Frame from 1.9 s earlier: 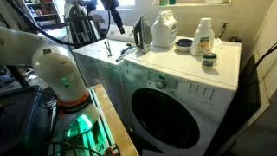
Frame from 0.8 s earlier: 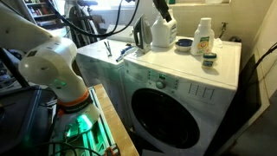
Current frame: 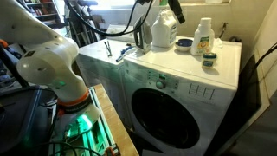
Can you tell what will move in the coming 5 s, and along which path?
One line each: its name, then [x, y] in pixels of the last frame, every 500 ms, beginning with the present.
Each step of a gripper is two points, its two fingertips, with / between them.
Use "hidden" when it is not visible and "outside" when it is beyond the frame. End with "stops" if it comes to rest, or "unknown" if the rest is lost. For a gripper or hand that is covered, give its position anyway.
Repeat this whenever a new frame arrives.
gripper: [183, 23]/[181, 19] [200, 35]/[197, 29] [205, 44]/[201, 37] [205, 52]/[201, 45] [206, 54]/[202, 48] [207, 53]/[204, 47] [206, 57]/[203, 50] [209, 58]/[206, 51] [211, 60]/[208, 53] [211, 59]/[208, 52] [212, 59]/[210, 55]

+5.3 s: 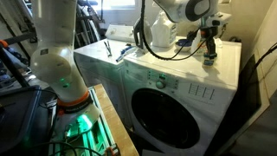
dark blue jar lid: [210, 55] [210, 55] [211, 54] [211, 53] [210, 52] [209, 55] [209, 55] [209, 55] [208, 53] [208, 51] [207, 50]
small yellow petroleum jelly jar: [209, 61] [209, 61] [210, 60] [210, 60] [209, 61] [208, 61] [207, 61] [207, 61] [207, 59] [207, 57] [206, 56]
gripper: [212, 59]/[210, 55] [212, 58]/[210, 53] [212, 58]/[210, 54] [214, 54]/[213, 51] [212, 55]/[211, 51] [211, 55]/[210, 52] [211, 55]/[209, 49] [209, 57]/[207, 51] [209, 57]/[207, 54] [207, 55]/[206, 52] [207, 51]/[206, 48]

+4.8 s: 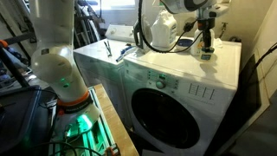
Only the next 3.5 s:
dark blue jar lid: [208, 50] [207, 50] [206, 51] [199, 50] [183, 52] [179, 62] stops
gripper: [207, 52]/[206, 49] [207, 52]/[206, 48] [206, 53]/[205, 50] [200, 51]/[199, 48] [183, 55]/[183, 52] [178, 62]/[180, 58] [184, 49]/[185, 42] [191, 31]/[184, 24]

